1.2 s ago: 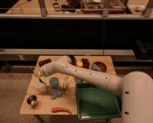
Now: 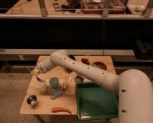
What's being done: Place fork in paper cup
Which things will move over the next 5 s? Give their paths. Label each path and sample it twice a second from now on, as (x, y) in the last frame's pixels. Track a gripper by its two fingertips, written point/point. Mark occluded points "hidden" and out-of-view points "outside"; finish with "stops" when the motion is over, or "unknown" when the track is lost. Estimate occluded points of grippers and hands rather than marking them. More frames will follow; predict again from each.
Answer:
metal fork: (35, 74) (37, 74) (39, 74) (39, 76) (38, 79) (38, 81) (38, 82) (38, 82) (39, 81) (41, 80) (41, 78)
robot's right gripper: (33, 73)/(33, 74) (36, 72)/(36, 73) (38, 72)/(37, 73) (37, 74)/(36, 75) (36, 77)/(36, 78) (36, 79)/(36, 80) (37, 81)/(37, 81) (38, 81)/(37, 81) (38, 80)/(38, 81) (40, 78)/(39, 79) (40, 76)/(39, 77)

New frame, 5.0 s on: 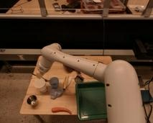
metal fork: (41, 78) (40, 76) (40, 76) (39, 77) (38, 79) (39, 81) (39, 83) (39, 83) (40, 83) stops
robot's right gripper: (40, 76)/(39, 77) (39, 76)/(38, 76) (38, 75)/(38, 76) (38, 76)/(37, 77) (37, 79)/(36, 79) (37, 81)/(37, 82) (39, 82)/(38, 83) (39, 82)/(38, 83) (40, 82)/(39, 83) (41, 78)/(36, 86) (43, 74)/(35, 86)

